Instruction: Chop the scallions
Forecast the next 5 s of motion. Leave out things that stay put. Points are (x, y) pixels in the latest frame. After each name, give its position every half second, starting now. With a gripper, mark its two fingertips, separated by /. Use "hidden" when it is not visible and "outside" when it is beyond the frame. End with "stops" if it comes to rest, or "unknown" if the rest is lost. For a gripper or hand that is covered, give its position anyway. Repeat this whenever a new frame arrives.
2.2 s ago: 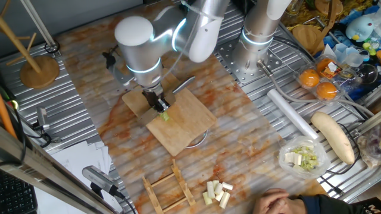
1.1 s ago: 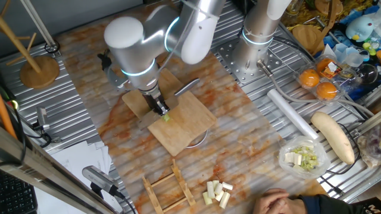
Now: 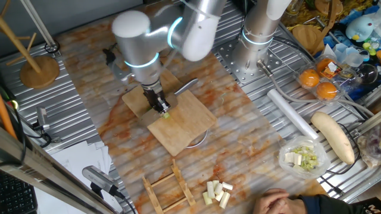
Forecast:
steel cleaver: (166, 105) (166, 103) (166, 104) (166, 104) (166, 101) (166, 101) (168, 103) (168, 101) (168, 100) (166, 105) (163, 116)
robot gripper: (166, 112)/(163, 109) (166, 111)/(163, 108) (166, 112)/(163, 109) (166, 112)/(163, 109) (167, 110)/(164, 107) (168, 109)/(165, 106) (169, 112)/(166, 109) (169, 110)/(166, 107) (169, 108)/(166, 105) (165, 113)/(162, 110) (158, 125)/(156, 121)

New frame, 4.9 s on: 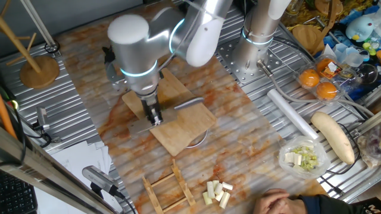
steel cleaver: (163, 116) (163, 118) (161, 116) (163, 126) (166, 146) (168, 161) stops
robot gripper: (158, 124)/(157, 121) (157, 127)/(155, 123) (158, 127)/(155, 124) (163, 135)/(160, 131) (163, 157)/(160, 153) (163, 173)/(161, 169) (167, 176)/(164, 172) (164, 177)/(161, 174) (163, 178)/(161, 174) (165, 177)/(163, 174) (167, 176)/(164, 172)

